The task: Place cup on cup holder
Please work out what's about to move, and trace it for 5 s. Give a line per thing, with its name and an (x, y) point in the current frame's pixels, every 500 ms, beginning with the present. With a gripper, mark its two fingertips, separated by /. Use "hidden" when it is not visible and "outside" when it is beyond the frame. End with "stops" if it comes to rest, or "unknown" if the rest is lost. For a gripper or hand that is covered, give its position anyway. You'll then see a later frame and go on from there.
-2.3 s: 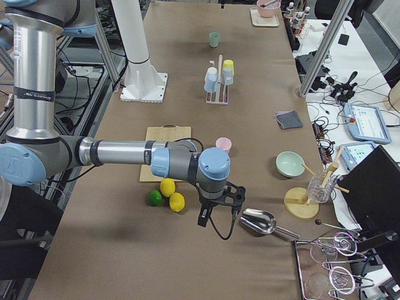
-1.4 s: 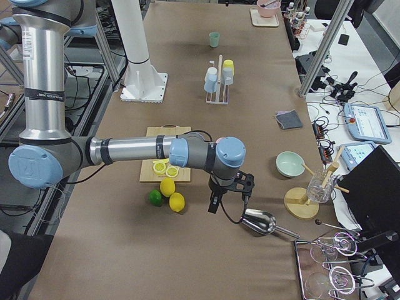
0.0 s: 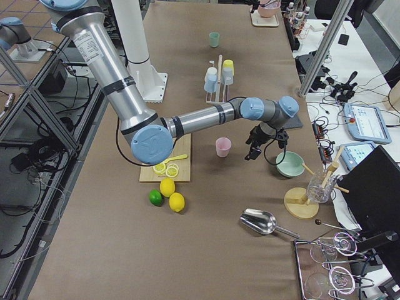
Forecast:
mint green cup: (214, 39) (214, 39) (214, 39) (214, 39) (214, 39) (214, 39) (214, 39) (215, 37) (218, 35) (236, 33) (254, 30)
robot's left gripper: (249, 7)/(251, 14) (243, 15)/(245, 23) (234, 25)/(236, 32) (225, 31)/(226, 39) (219, 34)/(219, 41) (217, 36)/(217, 44) (213, 37)/(212, 45) (211, 39)/(211, 45) (219, 36)/(221, 40) (235, 32)/(237, 36) (253, 32)/(255, 35)
robot's right gripper: (246, 145)/(246, 160) (251, 140)/(251, 154) (248, 139)/(248, 152) (238, 139)/(240, 153) (231, 141)/(233, 155) (226, 143)/(228, 157) (222, 147)/(223, 159) (221, 148)/(222, 158) (230, 140)/(231, 151) (242, 122)/(246, 133) (245, 109)/(253, 118)

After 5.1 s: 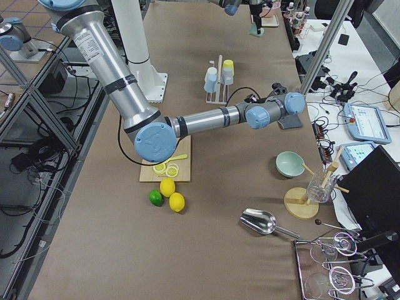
pink cup: hidden hidden (239, 100) (235, 99) (229, 98) (224, 98) (233, 87) (241, 77) (243, 70) (236, 67) (232, 68)
mint green cup: (256, 30) (258, 26) (260, 22) (251, 27) (237, 35) (224, 43) (219, 49) (216, 54) (216, 56) stops
robot's left gripper: (256, 32)/(257, 35) (266, 28)/(267, 30) (267, 23)/(265, 23) (256, 22)/(252, 21) (237, 37)/(232, 37) (226, 45)/(221, 45) (222, 51)/(217, 51) (220, 54)/(216, 54) (220, 56)/(216, 57) stops
robot's right gripper: (245, 106)/(253, 114) (235, 94)/(245, 99) (232, 95)/(243, 96) (227, 100)/(239, 96) (219, 98)/(230, 92) (217, 97)/(228, 91) (228, 85)/(238, 80) (235, 75)/(245, 70) (235, 69)/(245, 64) (228, 66)/(238, 61) (223, 66)/(232, 61)

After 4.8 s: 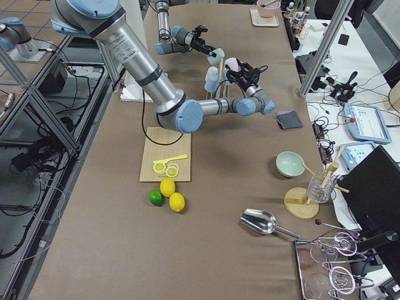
pink cup: (233, 66) (231, 71) (229, 77) (227, 82) stops
mint green cup: (216, 57) (214, 60) (213, 63) stops
robot's left gripper: (220, 57)/(216, 58) (221, 54)/(215, 56) (225, 47)/(219, 48) (242, 30)/(237, 31) (260, 17)/(257, 21) (264, 14)/(265, 22) (256, 8)/(257, 16) (245, 2)/(247, 10) outside/(234, 7) outside/(219, 4) outside/(217, 3)
robot's right gripper: (225, 65)/(234, 61) (222, 65)/(231, 61) (221, 65)/(230, 60) (220, 65)/(231, 60) (227, 65)/(241, 59) (231, 66)/(245, 64) (232, 71)/(238, 77) (246, 74)/(238, 87) (228, 94)/(216, 107) (210, 115)/(202, 130) (202, 130)/(201, 148)

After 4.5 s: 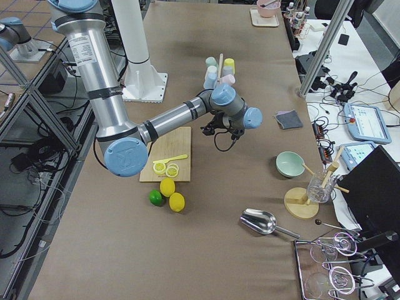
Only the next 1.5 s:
robot's right gripper: (210, 116)/(202, 130) (202, 130)/(201, 148) (204, 159)/(206, 179) (209, 181)/(204, 201)

